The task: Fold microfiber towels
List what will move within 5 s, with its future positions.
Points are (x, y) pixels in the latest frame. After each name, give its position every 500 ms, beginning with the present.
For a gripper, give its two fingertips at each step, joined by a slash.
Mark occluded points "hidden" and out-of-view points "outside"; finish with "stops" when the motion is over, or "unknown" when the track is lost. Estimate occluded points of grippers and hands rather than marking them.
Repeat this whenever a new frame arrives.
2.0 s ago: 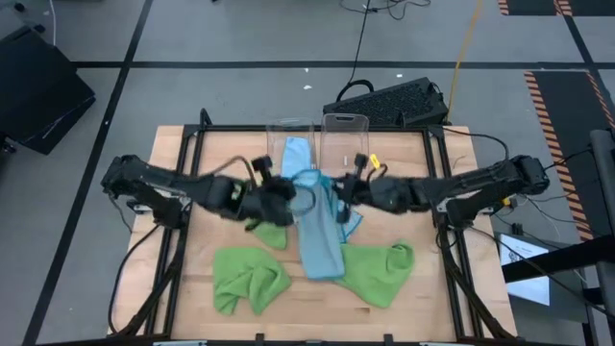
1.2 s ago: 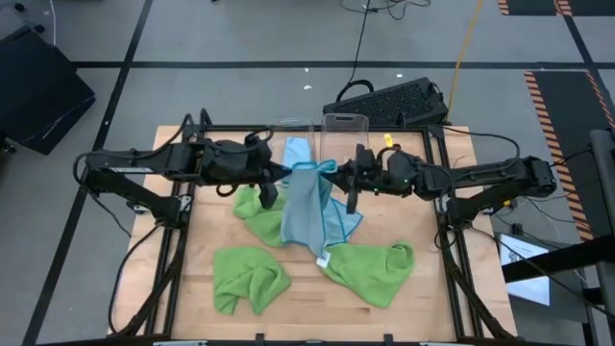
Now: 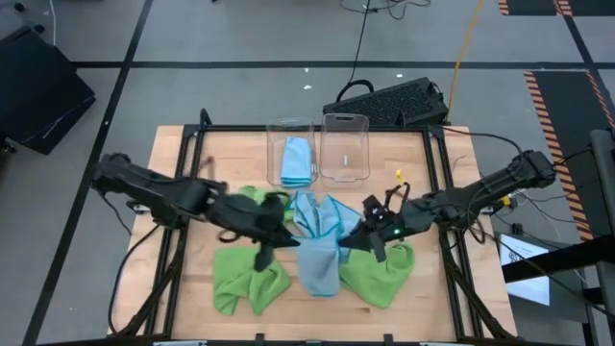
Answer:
light blue microfiber towel: (319, 262) (326, 261) (332, 260) stops
robot's left gripper: (295, 247)/(295, 247) (311, 242)/(311, 242) (306, 235)/(310, 243) (310, 222)/(321, 231) (317, 225)/(329, 229) (317, 224)/(318, 225) (303, 214)/(305, 214) (284, 208)/(292, 215) (289, 198)/(294, 219) (317, 222)/(317, 244) (318, 224)/(319, 230)
robot's right gripper: (341, 246)/(341, 246) (349, 232)/(349, 232) (353, 231)/(353, 231) (351, 225)/(351, 225) (346, 221)/(346, 220) (346, 221)/(346, 220) (346, 220)/(346, 220) (349, 226)/(349, 225) (348, 229)/(348, 229) stops

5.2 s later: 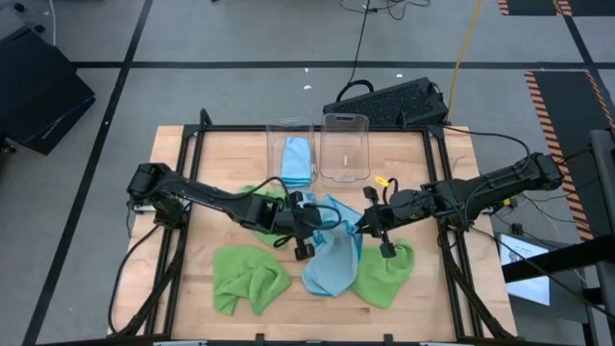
light blue microfiber towel: (332, 259) (332, 259) (330, 261) (328, 263) (323, 264) (309, 266) (305, 265) (301, 251) (299, 245) stops
robot's left gripper: (318, 226)/(318, 227) (306, 223)/(307, 223) (305, 225)/(305, 225) (302, 242)/(302, 242) (283, 261)/(283, 261) (263, 271)/(263, 271) (255, 234)/(255, 234) (266, 209)/(266, 209) (281, 195)/(281, 195) (276, 187)/(277, 187) (276, 187)/(277, 187)
robot's right gripper: (349, 231)/(349, 231) (360, 240)/(362, 227) (344, 224)/(352, 217) (335, 221)/(340, 211) (323, 237)/(326, 227) (308, 240)/(312, 230) (330, 271)/(334, 257) (317, 276)/(320, 257) (289, 288)/(294, 273) (293, 293)/(298, 282) (286, 283)/(291, 272)

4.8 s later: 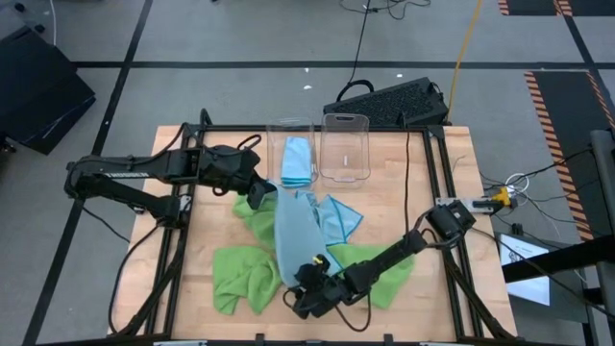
light blue microfiber towel: (301, 241) (301, 241) (301, 240) (300, 237) (306, 222) (326, 201) (336, 191) (340, 191) (331, 208) (331, 206) (324, 235)
robot's left gripper: (277, 187)/(277, 187) (274, 187)/(274, 188) (274, 187)/(274, 187) (271, 189)/(272, 189) (270, 184)/(270, 184) (279, 173)/(279, 173) (283, 168)/(283, 168) (286, 180)/(286, 180) (273, 197)/(273, 197) (275, 196)/(275, 196) (271, 235)/(271, 235)
robot's right gripper: (289, 287)/(294, 276) (287, 288)/(291, 278) (287, 291)/(291, 283) (297, 281)/(297, 281) (339, 239)/(339, 239) (378, 186)/(378, 186) (396, 176)/(396, 176) (408, 178)/(408, 178) (386, 204)/(386, 204) (389, 200)/(389, 200) (378, 231)/(378, 231)

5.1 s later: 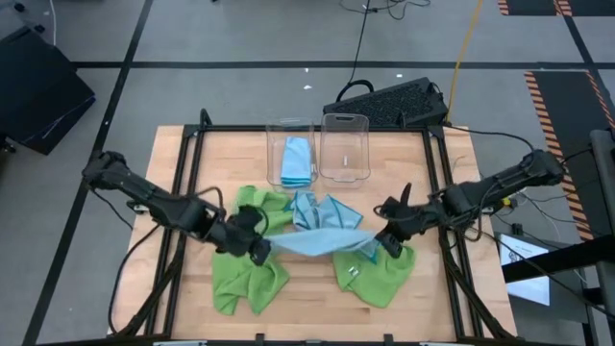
light blue microfiber towel: (322, 242) (317, 257) (314, 267) (314, 271) (315, 272) (315, 272) (313, 273) stops
robot's left gripper: (269, 243)/(270, 243) (257, 269)/(257, 269) (253, 279)/(254, 279) (255, 273)/(255, 274) (253, 271)/(253, 271) (252, 276)/(252, 276) (250, 285)/(250, 286) (246, 290)/(246, 290) stops
robot's right gripper: (375, 239)/(375, 239) (370, 271)/(370, 271) (368, 292)/(368, 292) (363, 291)/(367, 286) (326, 254)/(330, 249) (275, 249)/(276, 239) (270, 251)/(270, 238) (270, 256)/(269, 243) (258, 257)/(256, 245) (263, 258)/(261, 249) (263, 257)/(263, 256)

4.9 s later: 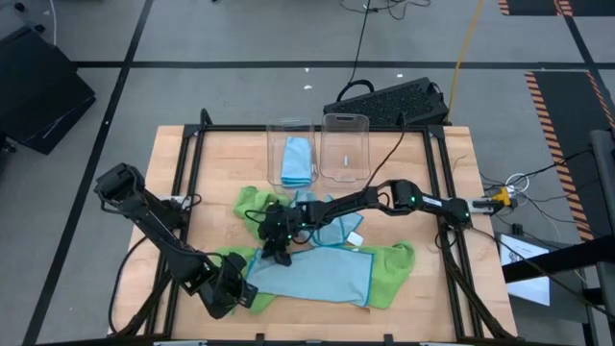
light blue microfiber towel: (310, 274) (310, 274) (310, 274) (310, 274) (311, 274) (311, 274) (312, 274) (316, 272) (326, 259) (315, 257) (312, 262)
robot's left gripper: (249, 290)/(249, 291) (248, 290)/(248, 290) (250, 288)/(250, 288) (250, 289)/(250, 289) (250, 291)/(250, 291) (250, 292)/(250, 292) (249, 292)/(250, 292) (262, 285)/(262, 285) (275, 251)/(275, 251) (302, 240)/(302, 240) (274, 273)/(274, 273)
robot's right gripper: (262, 257)/(262, 256) (265, 252)/(265, 250) (258, 257)/(256, 248) (255, 259)/(249, 249) (255, 267)/(247, 258) (257, 270)/(250, 262) (258, 262)/(258, 262) (277, 242)/(277, 242) (301, 215)/(301, 215) (320, 236)/(320, 236) (323, 262)/(323, 261)

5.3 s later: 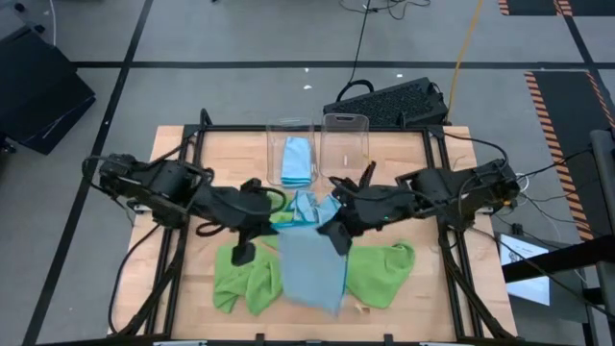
light blue microfiber towel: (311, 265) (312, 253) (313, 242) (316, 233) (316, 237) (314, 247) (313, 250) (312, 252) stops
robot's left gripper: (274, 234)/(274, 234) (279, 207)/(279, 207) (289, 201)/(289, 201) (297, 187)/(297, 188) (291, 197)/(291, 197) (287, 220)/(287, 220) (288, 244)/(288, 245) (286, 250)/(286, 250) (286, 258)/(286, 258) (281, 264)/(281, 268) (283, 273)/(287, 283)
robot's right gripper: (323, 230)/(323, 229) (321, 209)/(321, 209) (326, 198)/(326, 198) (333, 174)/(333, 174) (332, 195)/(332, 195) (325, 224)/(325, 224) (327, 247)/(327, 247) (322, 257)/(322, 257) (321, 268)/(321, 268) (324, 278)/(327, 275) (332, 253)/(337, 250)

